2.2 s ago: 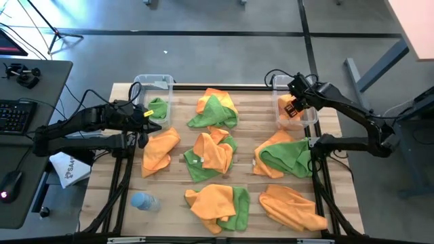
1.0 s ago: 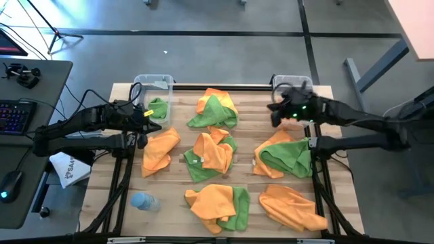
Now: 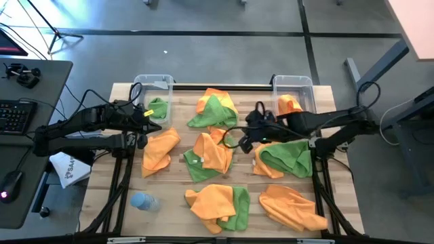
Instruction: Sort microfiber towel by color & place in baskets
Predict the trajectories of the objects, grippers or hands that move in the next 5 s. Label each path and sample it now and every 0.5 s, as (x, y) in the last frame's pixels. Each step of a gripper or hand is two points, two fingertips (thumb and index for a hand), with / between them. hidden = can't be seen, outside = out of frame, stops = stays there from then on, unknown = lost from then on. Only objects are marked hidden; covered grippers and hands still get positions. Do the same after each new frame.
orange microfiber towel: (214, 151) (214, 151) (214, 151) (214, 151) (214, 151) (219, 145) (232, 128) (246, 112) (269, 97) (296, 87) (301, 92)
robot's left gripper: (162, 128)/(162, 128) (160, 130)/(160, 130) (160, 130)/(160, 130) (160, 132)/(160, 132) (160, 132)/(160, 132) (160, 132)/(160, 132) (160, 132)/(160, 132) (162, 131)/(162, 131) (182, 136)/(182, 136) (204, 140)/(204, 140) (214, 142)/(214, 142)
robot's right gripper: (242, 130)/(242, 130) (222, 145)/(222, 145) (218, 150)/(220, 147) (213, 148)/(217, 143) (214, 151)/(215, 150) (214, 145)/(214, 145) (229, 120)/(229, 120) (252, 94)/(252, 94) (281, 76)/(281, 76) (321, 59)/(321, 59) (321, 72)/(321, 72)

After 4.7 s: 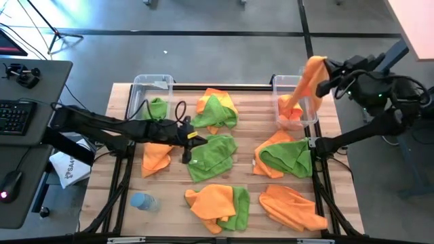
orange microfiber towel: (306, 85) (298, 97) (291, 108) stops
robot's left gripper: (208, 142)/(208, 142) (218, 142)/(218, 142) (219, 142)/(219, 142) (219, 145)/(219, 145) (215, 145)/(215, 145) (214, 133)/(214, 133) (214, 132)/(214, 132) (214, 132)/(214, 132) (214, 131)/(215, 131) (216, 113)/(218, 117) (216, 107)/(218, 109)
robot's right gripper: (322, 62)/(322, 62) (315, 82)/(315, 82) (301, 105)/(301, 105) (299, 97)/(299, 97) (295, 98)/(295, 98) (292, 103)/(292, 103) (295, 99)/(298, 96) (293, 101)/(296, 98) (288, 107)/(288, 106) (278, 106)/(278, 106) (275, 107)/(275, 107)

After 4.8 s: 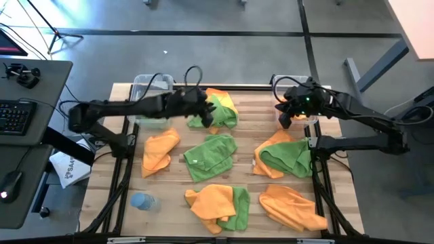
robot's left gripper: (214, 105)/(216, 107) (220, 114)/(221, 117) (221, 109)/(220, 112) (218, 123)/(218, 125) (219, 122)/(219, 123) (217, 128)/(217, 129) (219, 128)/(219, 129) (220, 124)/(220, 129) (217, 127)/(217, 132) (216, 127)/(216, 128) (219, 124)/(219, 125)

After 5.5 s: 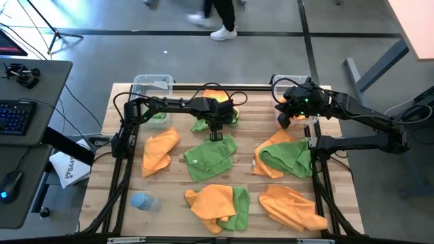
green microfiber towel: (216, 117) (216, 118) (216, 119) (216, 119) (210, 103) (204, 87) (193, 82) (175, 81) (158, 86) (156, 97) (155, 101)
robot's left gripper: (220, 126)/(220, 127) (221, 126)/(221, 127) (221, 124)/(221, 127) (220, 125)/(220, 125) (217, 104)/(217, 104) (202, 64)/(202, 64) (182, 39)/(182, 39) (125, 11)/(125, 11) (138, 48)/(138, 48) (147, 90)/(147, 90) (156, 104)/(156, 104)
robot's right gripper: (275, 108)/(275, 108) (275, 108)/(275, 108) (275, 108)/(275, 108) (275, 108)/(275, 108) (275, 108)/(275, 108) (275, 108)/(275, 108) (275, 108)/(275, 108) (275, 108)/(275, 108) (276, 106)/(276, 106) (275, 108)/(275, 108) (264, 114)/(264, 114)

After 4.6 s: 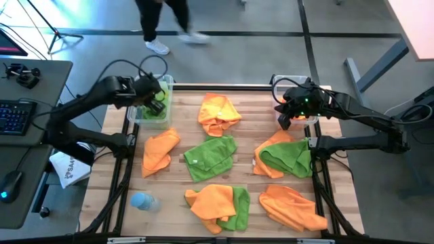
hand on the left: outside (203, 13)/(199, 16) (298, 47)/(295, 52) (393, 81)/(391, 87) outside outside outside outside outside outside outside
robot's left gripper: (151, 95)/(151, 95) (155, 103)/(155, 103) (154, 96)/(154, 96) (159, 103)/(159, 103) (154, 95)/(156, 98) (158, 98)/(160, 100) (172, 126)/(172, 126) (171, 139)/(171, 139) (166, 142)/(166, 142) (165, 148)/(165, 148) (164, 150)/(164, 150)
robot's right gripper: (274, 109)/(274, 109) (260, 118)/(260, 118) (240, 128)/(240, 128) (234, 124)/(234, 124) (234, 121)/(234, 121) (235, 125)/(235, 125) (237, 140)/(237, 140) (241, 161)/(241, 161) (228, 190)/(228, 190) (235, 224)/(235, 224) (232, 220)/(232, 220)

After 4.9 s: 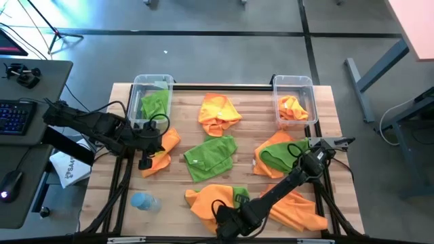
orange microfiber towel: (212, 205) (212, 205) (212, 205) (211, 205) (211, 204) (210, 201) (214, 190) (225, 167) (235, 144) (265, 106) (296, 85)
robot's left gripper: (164, 150)/(164, 150) (164, 150)/(164, 150) (164, 150)/(164, 150) (164, 150)/(164, 150) (164, 150)/(164, 150) (164, 150)/(164, 150) (164, 150)/(164, 150) (164, 150)/(164, 150) (165, 150)/(165, 150) (166, 147)/(166, 147) (169, 135)/(169, 135)
robot's right gripper: (232, 221)/(232, 221) (231, 217)/(233, 211) (231, 217)/(233, 210) (230, 213)/(231, 210) (227, 202)/(227, 202) (225, 193)/(225, 193) (228, 164)/(228, 164) (236, 144)/(236, 144) (240, 123)/(240, 123) (275, 85)/(275, 85) (319, 51)/(319, 51)

